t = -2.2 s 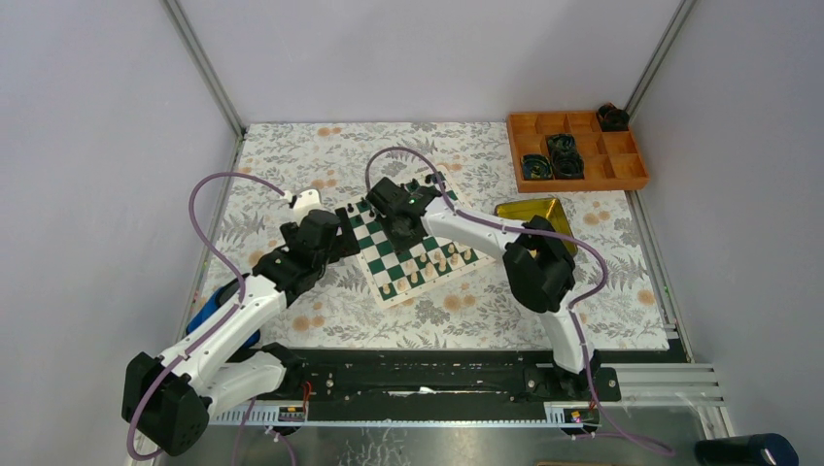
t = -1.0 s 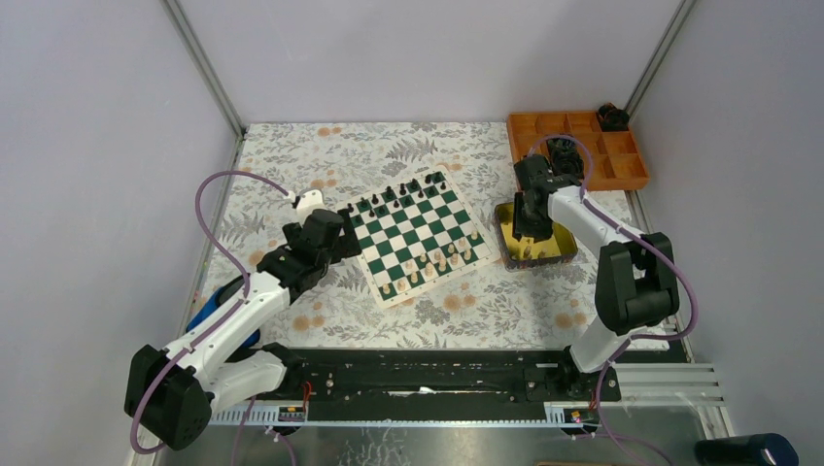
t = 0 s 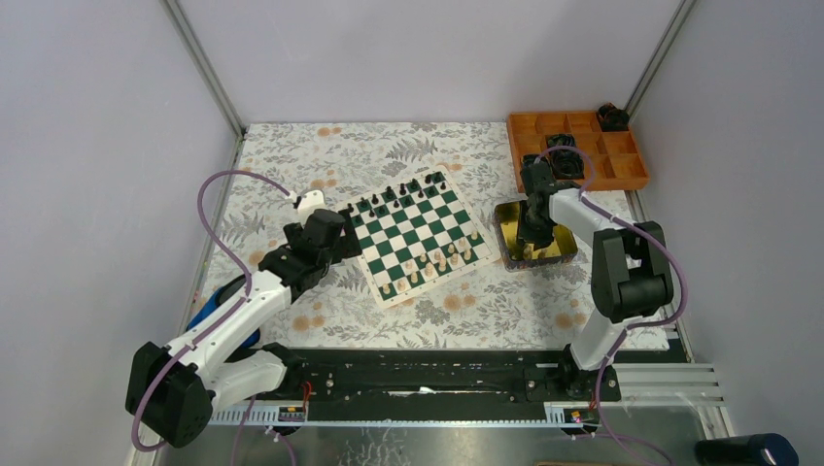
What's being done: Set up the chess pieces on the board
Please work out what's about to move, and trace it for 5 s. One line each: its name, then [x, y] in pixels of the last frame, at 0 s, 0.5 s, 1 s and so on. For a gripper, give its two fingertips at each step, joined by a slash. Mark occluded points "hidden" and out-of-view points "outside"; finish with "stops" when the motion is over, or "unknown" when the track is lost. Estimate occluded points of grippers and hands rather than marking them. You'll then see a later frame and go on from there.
white chess pawn: [525, 251] [525, 248] [518, 229] hidden hidden hidden [395, 268] stops
robot's right gripper: [524, 246]/[534, 247] [529, 247]/[529, 247] [528, 225]/[528, 225] [457, 210]/[457, 210] [401, 244]/[401, 244] [396, 258]/[396, 258] [398, 267]/[398, 267] [396, 269]/[396, 269] [392, 271]/[397, 268] [387, 262]/[393, 258] [437, 211]/[450, 207]

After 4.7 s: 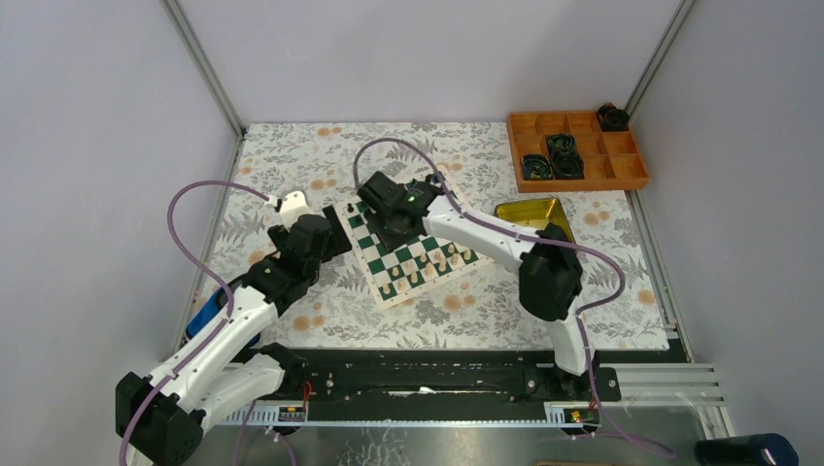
white chess pawn: hidden [543, 251] [543, 251] [543, 251] [543, 251] [543, 250] [543, 249] [537, 233] [509, 227] [487, 233] [484, 236]
robot's right gripper: [389, 246]/[398, 241] [493, 210]/[510, 209] [543, 238]/[560, 240] [540, 241]/[556, 244] [539, 244]/[554, 248] [539, 248]/[550, 250] [545, 249]/[545, 249] [546, 227]/[546, 227] [501, 219]/[501, 219] [487, 232]/[487, 232] [485, 236]/[485, 236]

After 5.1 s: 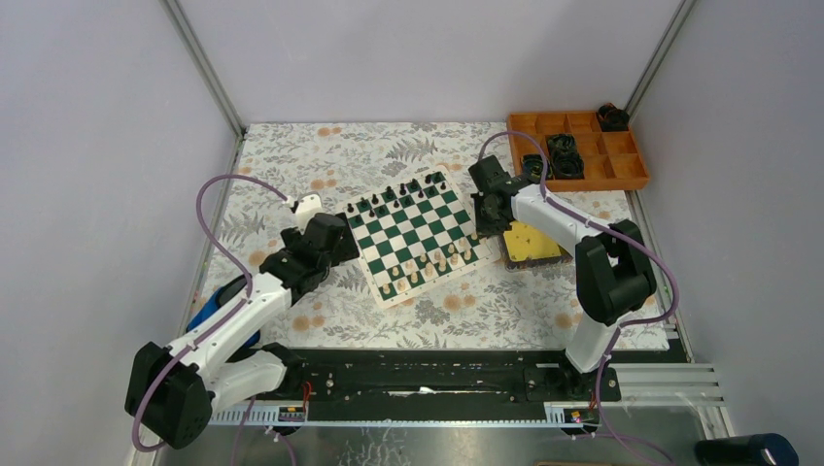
yellow metal tin: [536, 233] [536, 233] [536, 233] [536, 233] [536, 233] [536, 233] [536, 233] [537, 235] [541, 239] [549, 253] [554, 248]
robot's left gripper: [313, 252]/[348, 242] [314, 254]/[349, 244] [315, 255]/[350, 245] [316, 255]/[351, 246] [317, 256]/[352, 246] [318, 257]/[353, 248] [319, 258]/[353, 250] [319, 259]/[354, 251] [320, 259]/[355, 252] stops
robot's right gripper: [484, 236]/[484, 236] [481, 239]/[481, 239] [481, 244]/[481, 244] [478, 244]/[483, 244] [479, 241]/[486, 241] [488, 231]/[496, 230] [500, 234]/[508, 234] [505, 240]/[506, 240] [507, 241]/[507, 241] [514, 244]/[514, 244] [528, 220]/[528, 220]

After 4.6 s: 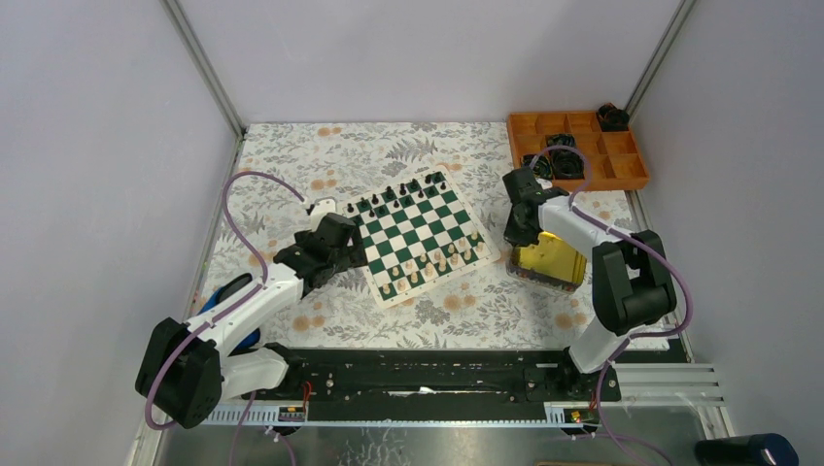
yellow metal tin: [550, 255] [555, 248] [558, 241] [559, 236] [564, 229] stops
white chess pawn: [532, 268] [534, 256] [534, 245] [532, 236] [536, 226] stops
robot's left gripper: [323, 260]/[358, 253] [326, 262]/[360, 255] [326, 263]/[361, 257] [327, 265]/[361, 259] [326, 267]/[361, 261] [328, 267]/[362, 262] [332, 266]/[367, 262] stops
robot's right gripper: [516, 243]/[516, 243] [529, 216]/[529, 216] [537, 220]/[537, 220] [543, 210]/[543, 210] [548, 200]/[548, 201] [545, 190]/[551, 203] [541, 183]/[551, 196] [535, 215]/[547, 224] [533, 216]/[544, 223] [533, 220]/[542, 226] [531, 223]/[538, 227]

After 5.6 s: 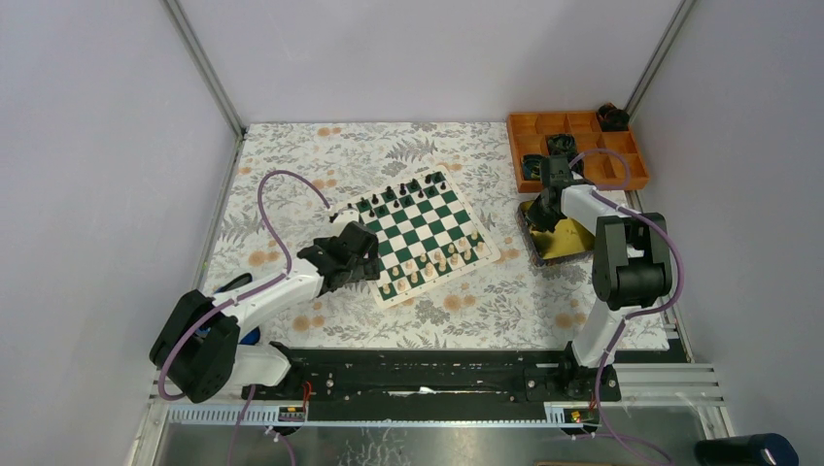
white chess pawn: [532, 227] [533, 224] hidden hidden hidden hidden hidden hidden [382, 275] stops
robot's left gripper: [335, 271]/[370, 268] [334, 268]/[369, 265] [331, 261]/[367, 257] [321, 251]/[357, 242] [298, 237]/[334, 222] [280, 225]/[317, 206] [277, 223]/[315, 204] [277, 222]/[315, 203] [277, 222]/[315, 204] [276, 221]/[315, 204] [287, 206]/[327, 192]
robot's right gripper: [532, 226]/[533, 227] [535, 224]/[537, 225] [537, 200]/[539, 201] [465, 188]/[467, 188] [399, 230]/[401, 230] [376, 259]/[378, 258] [374, 267]/[376, 266] [379, 274]/[380, 274] [379, 276]/[382, 275] [373, 272]/[379, 269] [389, 230]/[397, 227]

